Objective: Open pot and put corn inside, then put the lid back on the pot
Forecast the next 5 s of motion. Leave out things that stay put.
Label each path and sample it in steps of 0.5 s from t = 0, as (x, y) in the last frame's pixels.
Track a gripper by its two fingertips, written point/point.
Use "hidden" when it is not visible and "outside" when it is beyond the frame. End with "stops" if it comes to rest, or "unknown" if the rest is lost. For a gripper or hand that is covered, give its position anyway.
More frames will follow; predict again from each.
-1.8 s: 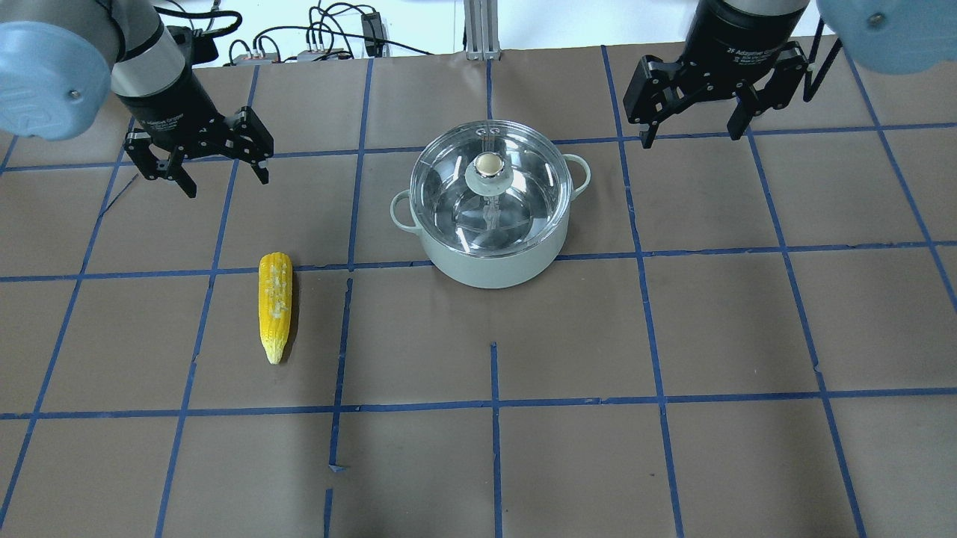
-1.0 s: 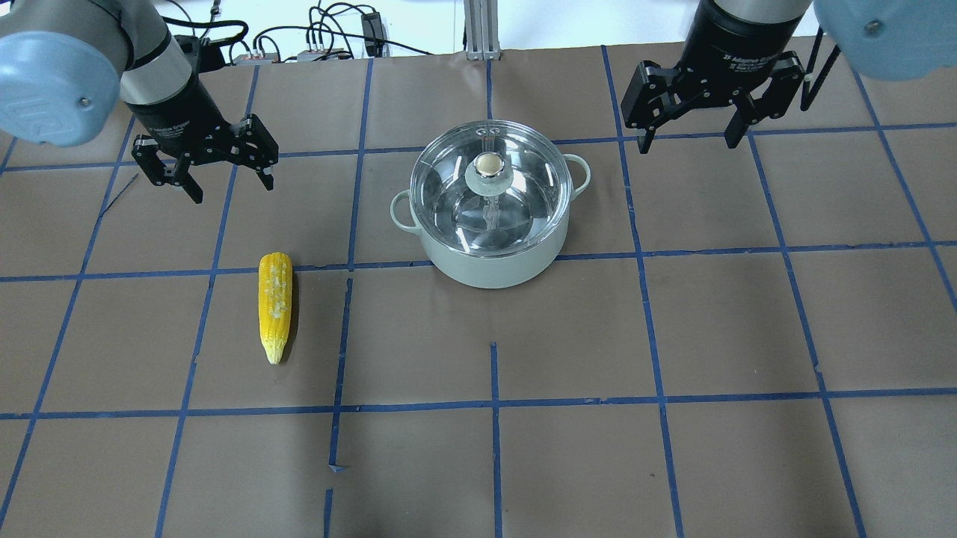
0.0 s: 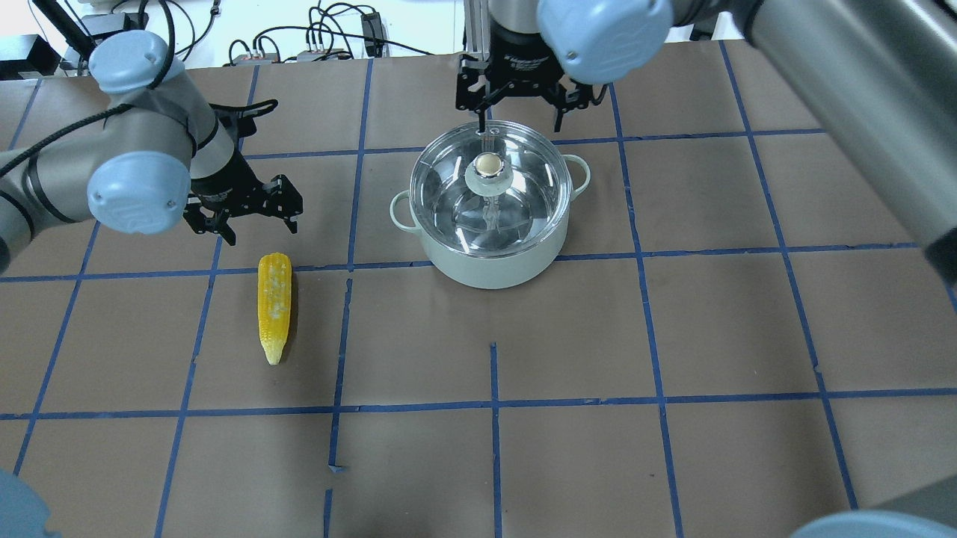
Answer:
yellow corn cob: (275, 305) (275, 305) (275, 305) (275, 305) (273, 306) (258, 293) (260, 250) (308, 202) (416, 171) (468, 175) (482, 175)
glass pot lid with knob: (490, 187) (490, 187) (490, 187) (491, 187) (495, 185) (513, 165) (600, 147) (688, 145) (718, 167) stops
robot's left gripper: (241, 248)/(296, 237) (248, 276)/(301, 266) (252, 285)/(304, 277) (253, 289)/(302, 281) (264, 280)/(288, 276) (253, 265)/(263, 263) (239, 230)/(247, 229) (294, 168)/(303, 166) (411, 140)/(420, 138) (459, 150)/(467, 147) (469, 149)/(477, 146)
robot's right gripper: (471, 139)/(535, 139) (454, 161)/(512, 160) (457, 166)/(514, 164) (465, 170)/(515, 168) (479, 166)/(511, 166) (485, 143)/(519, 142) (580, 115)/(614, 110) (686, 129)/(717, 124) (708, 151)/(737, 147) stops

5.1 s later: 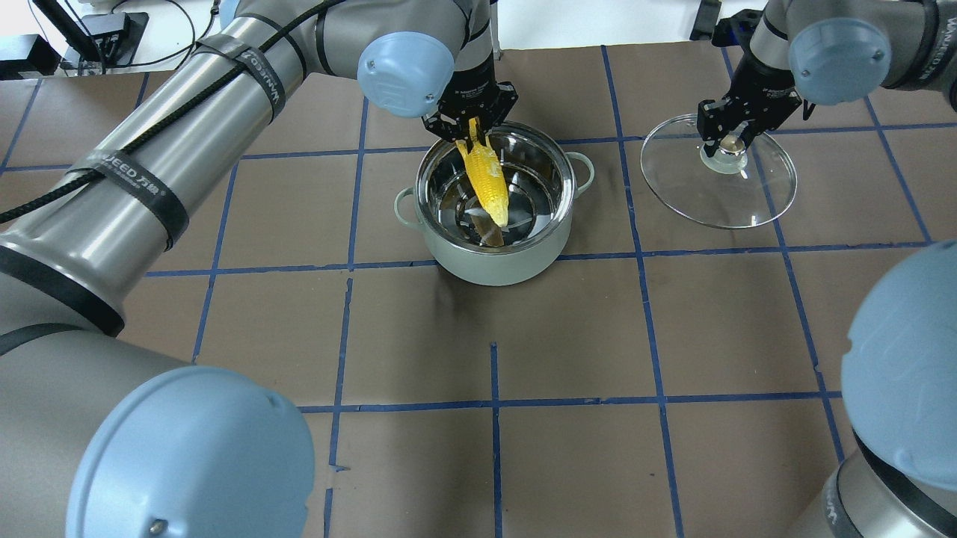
yellow corn cob: (484, 175) (490, 192) stops
glass pot lid with knob: (718, 170) (720, 167) (715, 140) (661, 120) (548, 162) (516, 177) (499, 184) stops
robot's left gripper: (471, 149)/(479, 146) (456, 155)/(503, 138) (427, 139)/(483, 123) (332, 116)/(390, 104) (250, 142)/(312, 131) (219, 156)/(287, 146) (225, 163)/(291, 153) (225, 163)/(292, 154) (220, 160)/(288, 150) stops
robot's right gripper: (708, 154)/(737, 150) (709, 151)/(738, 147) (709, 122)/(739, 117) (633, 104)/(667, 97) (525, 144)/(560, 139) (486, 164)/(519, 160) (482, 166)/(514, 163) stops

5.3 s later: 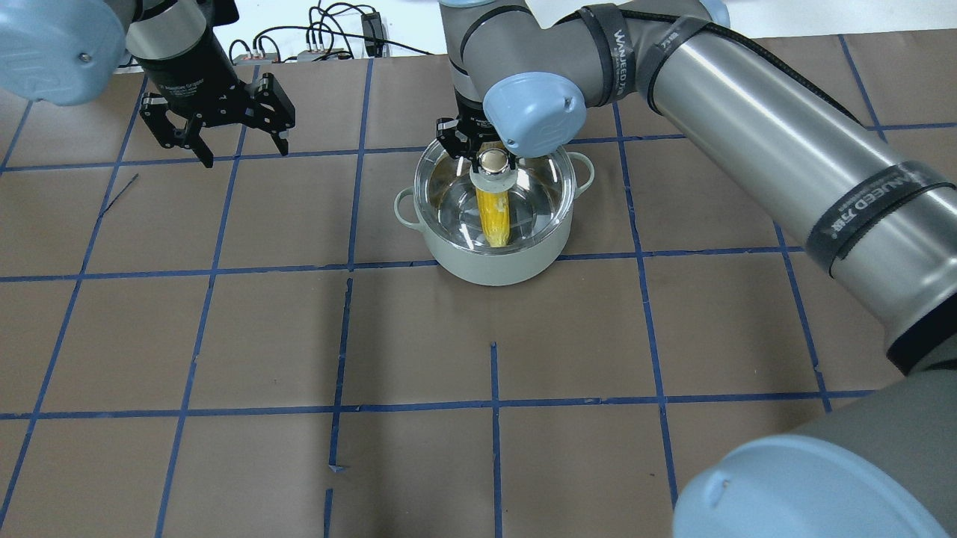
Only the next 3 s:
robot's right gripper: (478, 169)/(510, 167) (473, 168)/(517, 164) (496, 152)/(559, 144) (615, 139)/(686, 123) (656, 179)/(730, 165) (647, 155)/(722, 146) (646, 154)/(721, 145)

